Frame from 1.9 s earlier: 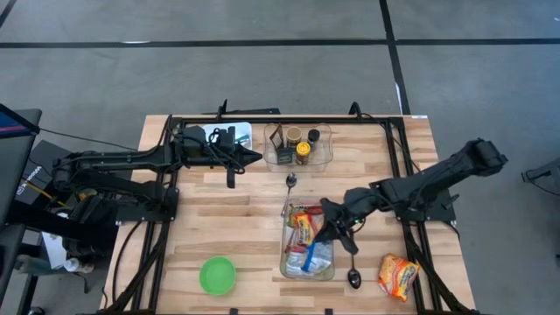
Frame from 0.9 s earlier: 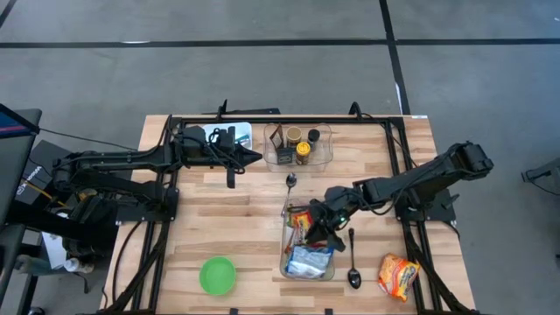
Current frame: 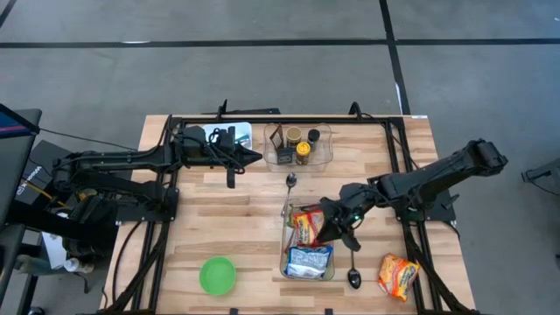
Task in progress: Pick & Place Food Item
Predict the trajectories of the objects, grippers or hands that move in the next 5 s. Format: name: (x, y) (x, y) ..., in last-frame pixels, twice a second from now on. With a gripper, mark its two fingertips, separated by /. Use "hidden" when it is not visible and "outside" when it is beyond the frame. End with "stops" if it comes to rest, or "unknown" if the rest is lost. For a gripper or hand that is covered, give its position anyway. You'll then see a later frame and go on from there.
robot's right gripper: (318, 242)/(316, 240) (331, 236)/(331, 236) (346, 232)/(346, 232) (360, 228)/(360, 228) (365, 239)/(365, 239) (356, 253)/(356, 253) (354, 258)/(354, 258) (356, 259)/(356, 259) (365, 254)/(365, 254) (367, 254)/(367, 254) (364, 257)/(364, 257)

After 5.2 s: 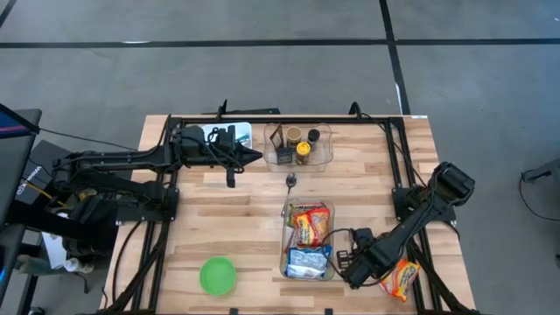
robot's right gripper: (362, 258)/(362, 258) (360, 260)/(360, 260) (354, 260)/(354, 260) (352, 258)/(352, 258) stops

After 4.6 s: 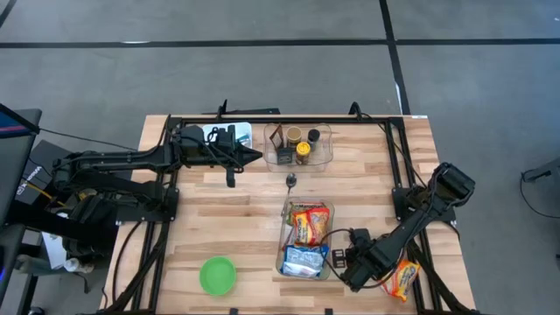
large black spoon: hidden hidden hidden (353, 262) (352, 262) (352, 262) (351, 262) (350, 260) (350, 256) (353, 254) (352, 246)

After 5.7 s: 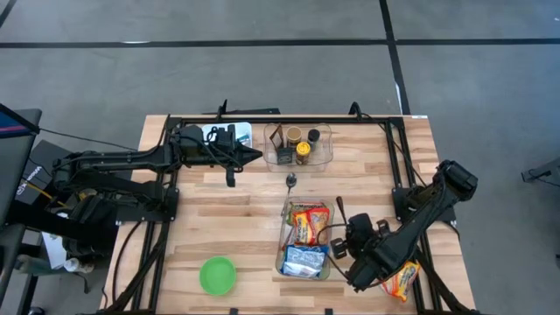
large black spoon: (348, 231) (331, 228) (313, 226) (308, 216) (302, 207) (298, 199) (295, 195) (294, 196) (297, 189) (299, 184) (300, 181)
robot's right gripper: (348, 229)/(348, 229) (330, 223)/(330, 223) (309, 219)/(309, 219) (299, 213)/(300, 213) (296, 200)/(297, 200) (291, 193)/(291, 192) (288, 190)/(288, 190) (286, 193)/(286, 192) (293, 187)/(293, 187) (295, 181)/(295, 180) (296, 178)/(296, 178)

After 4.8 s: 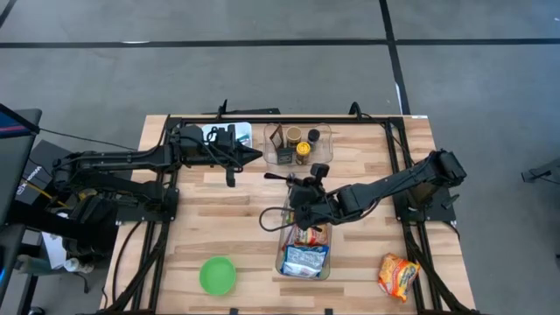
robot's left gripper: (263, 153)/(263, 154) (263, 153)/(263, 154) (263, 153)/(263, 154) (259, 167)/(259, 167) (264, 173)/(264, 173) (266, 166)/(266, 167) (268, 170)/(268, 170) (268, 170)/(268, 173) (271, 171)/(272, 176) (277, 173)/(278, 177) (279, 172)/(279, 177)

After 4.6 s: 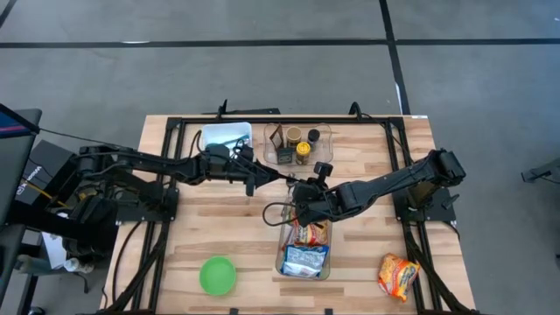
large black spoon: (304, 182) (304, 182) (304, 183) (304, 182) (303, 181) (300, 175) (293, 160) (273, 132) (249, 117) (235, 117) (224, 122)
robot's left gripper: (278, 173)/(279, 177) (279, 173)/(279, 178) (279, 177)/(279, 179) (279, 176)/(279, 176) (279, 174)/(279, 174) (279, 174)/(279, 174) (273, 159)/(273, 159) (255, 133)/(255, 133) (236, 123)/(236, 123) (224, 119)/(224, 119) (219, 124)/(219, 124)
robot's right gripper: (301, 180)/(301, 180) (301, 180)/(301, 180) (301, 180)/(301, 180) (300, 182)/(301, 179) (301, 187)/(304, 179) (311, 192)/(314, 185) (316, 201)/(318, 197) (314, 202)/(314, 201) (310, 196)/(310, 196) (305, 191)/(305, 191) (304, 191)/(304, 190)

